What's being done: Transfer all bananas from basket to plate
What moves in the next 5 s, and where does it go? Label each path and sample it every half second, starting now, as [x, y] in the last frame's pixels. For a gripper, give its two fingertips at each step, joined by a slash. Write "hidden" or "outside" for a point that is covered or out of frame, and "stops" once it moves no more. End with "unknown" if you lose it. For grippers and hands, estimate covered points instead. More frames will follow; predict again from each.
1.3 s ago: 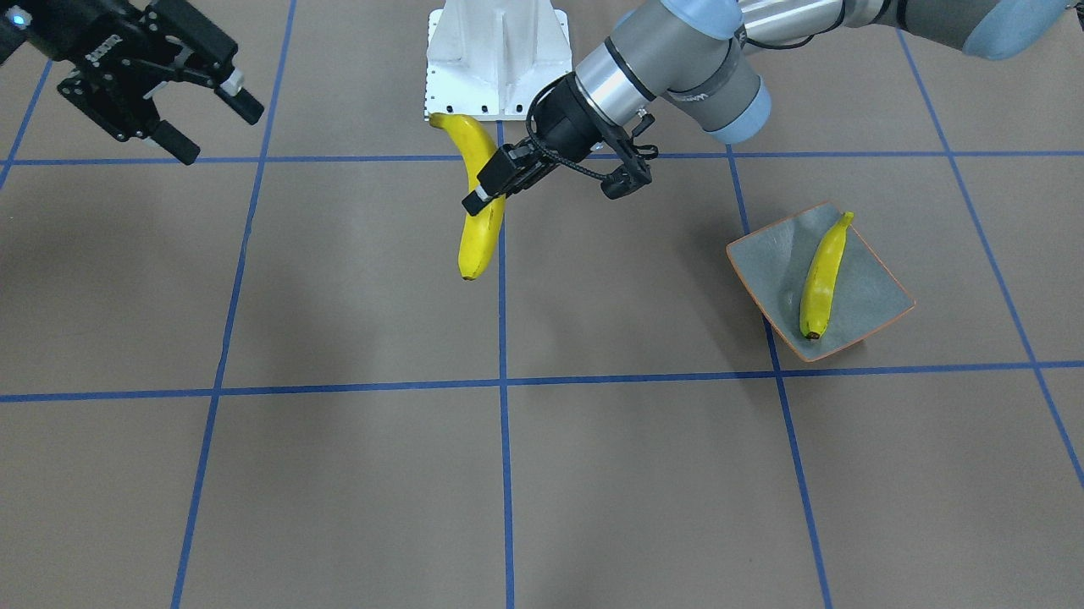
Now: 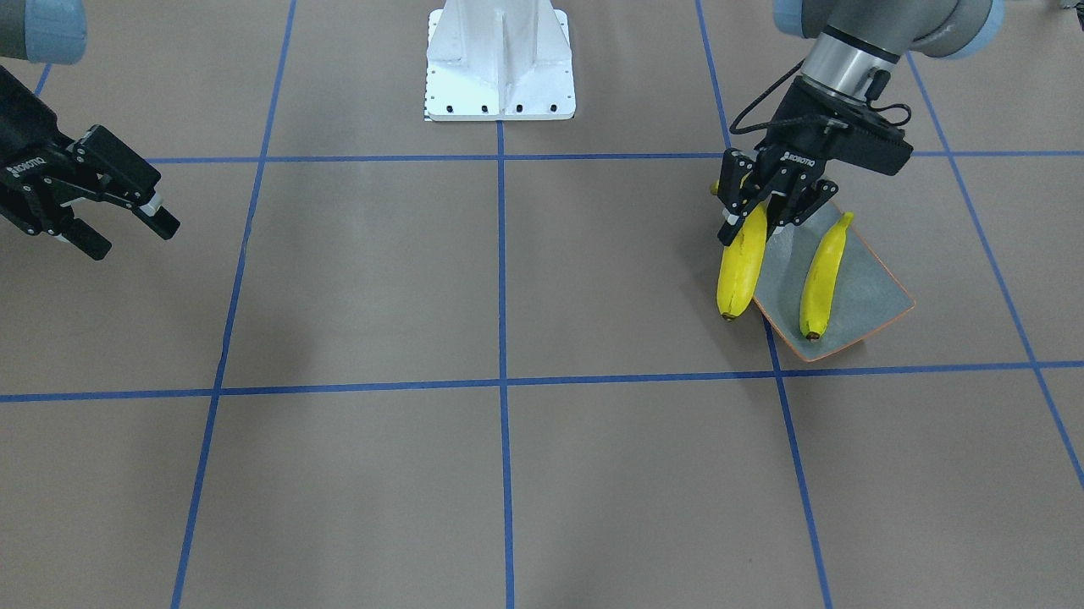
yellow banana: [742, 254] [773, 255] [804, 257] [836, 259] [830, 260] [815, 262] [806, 264] stops
robot's left gripper: [750, 250]/[724, 244] [784, 253]/[752, 254] [826, 251]/[795, 257] [858, 253]/[830, 261] [847, 252]/[821, 260] [836, 255]/[811, 262] [829, 246]/[781, 260] [821, 240]/[762, 255] [787, 212]/[724, 222] [801, 199]/[729, 203] [785, 206]/[712, 201]
robot's right gripper: [172, 234]/[110, 253] [164, 254]/[100, 270] [161, 271]/[97, 284] [161, 279]/[97, 291] [159, 280]/[96, 292] [157, 283]/[93, 295] [156, 285]/[92, 296] [157, 285]/[93, 296] [144, 285]/[79, 298] [68, 286]/outside outside

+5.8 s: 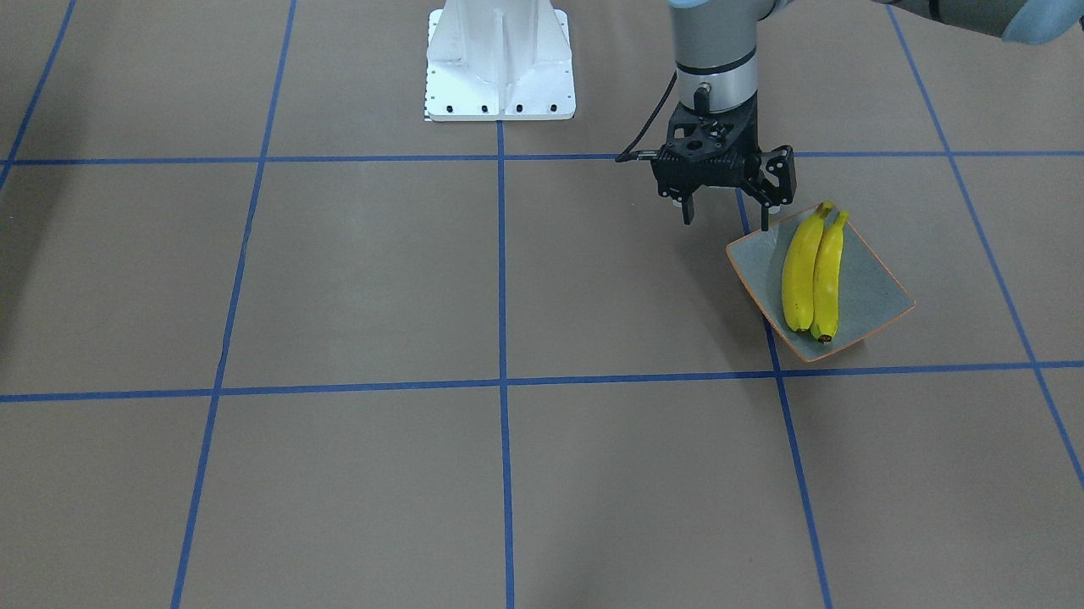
robot's left gripper: [760, 232]/[691, 226] [752, 247]/[683, 240] [751, 248]/[682, 241] [747, 249]/[679, 241] [747, 249]/[678, 241] [746, 249]/[677, 241] [747, 250]/[679, 243] [745, 252]/[678, 244] [744, 256]/[676, 248] [738, 262]/[671, 254] [727, 266]/[658, 259]

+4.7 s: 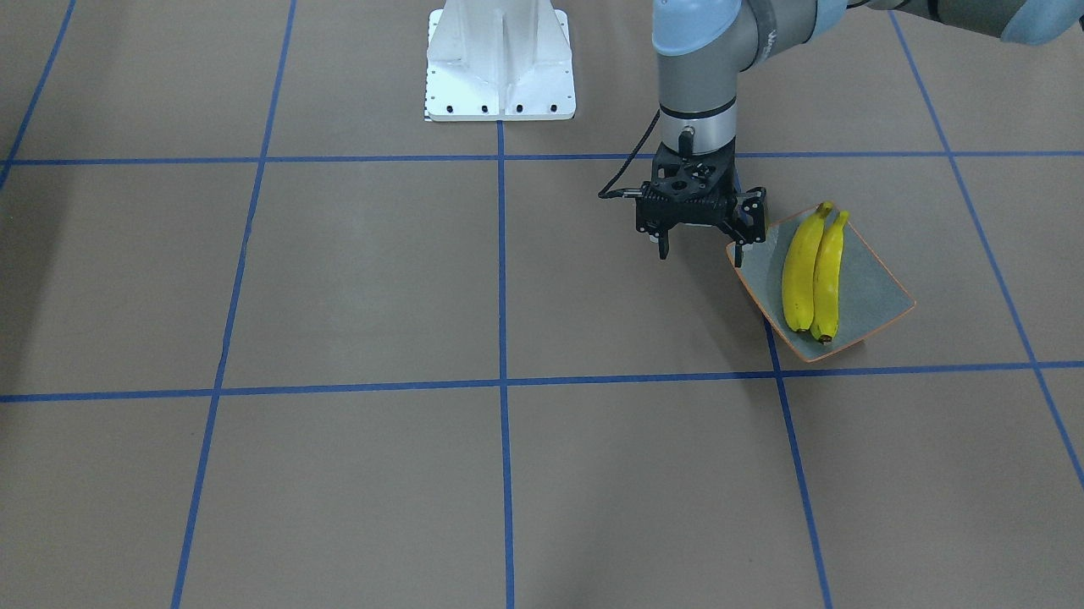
greenish-yellow banana: hidden hidden hidden [132, 364] [257, 312] [385, 258] [420, 240] [454, 222] [460, 213] stops
robot's left gripper: [735, 264]/[668, 256] [716, 266]/[647, 262] [655, 263]/[587, 254] [590, 241]/[527, 216] [568, 228]/[505, 196] [553, 216]/[492, 178] [531, 208]/[469, 167] [512, 223]/[448, 185] [502, 243]/[439, 209] [497, 249]/[438, 219] [481, 251]/[429, 226]
robot's right gripper: outside outside [12, 315]/outside [190, 275]/[160, 290] [318, 224]/[293, 244] [383, 191]/[362, 214] [431, 180]/[412, 202] [453, 163]/[433, 186] [454, 156]/[434, 179] stops

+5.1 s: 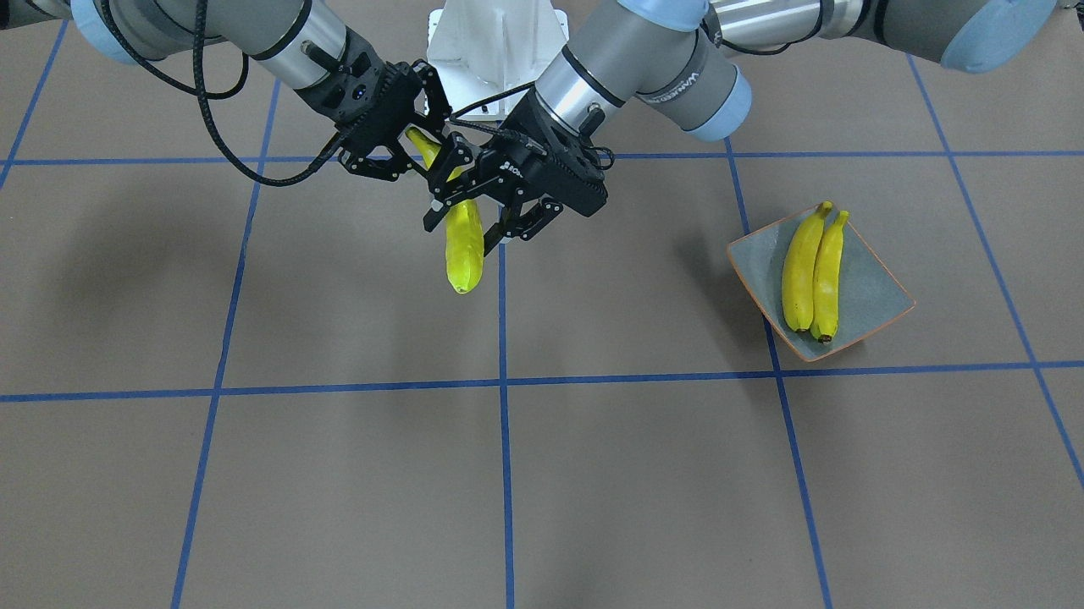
greenish-yellow banana: [461, 213] [458, 212] [462, 218] [468, 226] [499, 235] [588, 246] [678, 257] [745, 254] [798, 262] [852, 270] [889, 275]
robot's left gripper: [479, 252]/[428, 226] [467, 253]/[433, 238] [462, 252]/[436, 241] [467, 255]/[441, 245] [491, 276]/[466, 268] [581, 306]/[557, 299] [681, 300]/[659, 292] [764, 282]/[743, 270] [864, 305]/[844, 292] [887, 308]/[867, 296] [889, 306]/[869, 295]
robot's right gripper: [453, 154]/[433, 178] [453, 154]/[434, 177] [458, 144]/[430, 176] [448, 133]/[397, 189] [369, 167]/[310, 220] [246, 230]/[172, 263] [165, 281]/[80, 290] [158, 288]/[73, 292] [163, 291]/[77, 294] [168, 292]/[83, 295] [172, 291]/[88, 294]

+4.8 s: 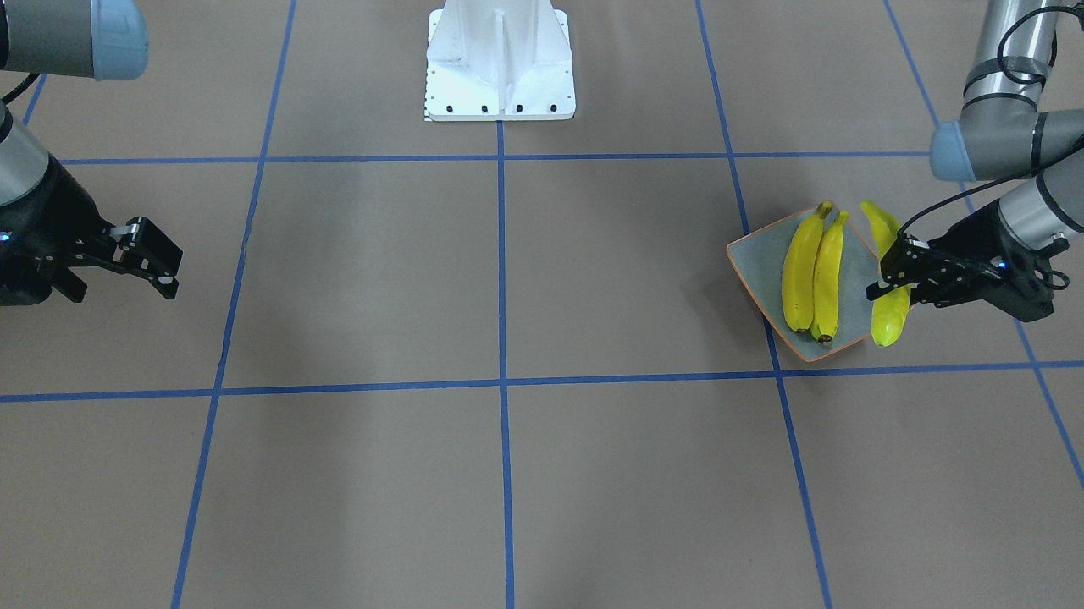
greenish-yellow banana: [889, 276] [888, 275] [883, 275] [866, 277] [849, 279] stops
robot's left gripper: [888, 307]/[867, 296] [891, 303]/[871, 294] [874, 299]/[855, 290] [868, 298]/[849, 290] [880, 301]/[842, 283] [891, 313]/[842, 289] [892, 341]/[837, 318] [883, 347]/[826, 323] [881, 354]/[821, 330] [874, 357]/[814, 332] [865, 361]/[804, 335]
robot's right gripper: [172, 291]/[87, 294] [174, 290]/[91, 293] [175, 290]/[91, 293] [175, 290]/[91, 293] [175, 290]/[91, 293] [150, 292]/[65, 296] outside outside outside outside outside

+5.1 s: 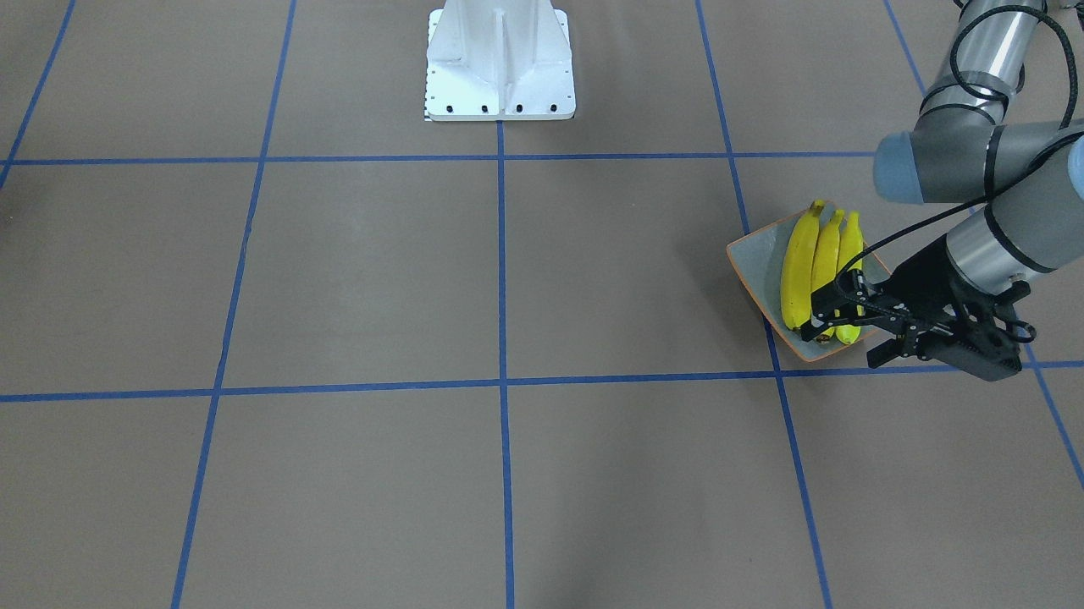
robot's left gripper: [864, 361]/[804, 335] [862, 361]/[802, 335] [860, 361]/[799, 334] [858, 361]/[797, 335] [857, 361]/[796, 335] [853, 360]/[792, 333] [853, 360]/[793, 334] [855, 359]/[796, 333] [856, 358]/[797, 333] [857, 357]/[797, 332] [835, 354]/[775, 335]

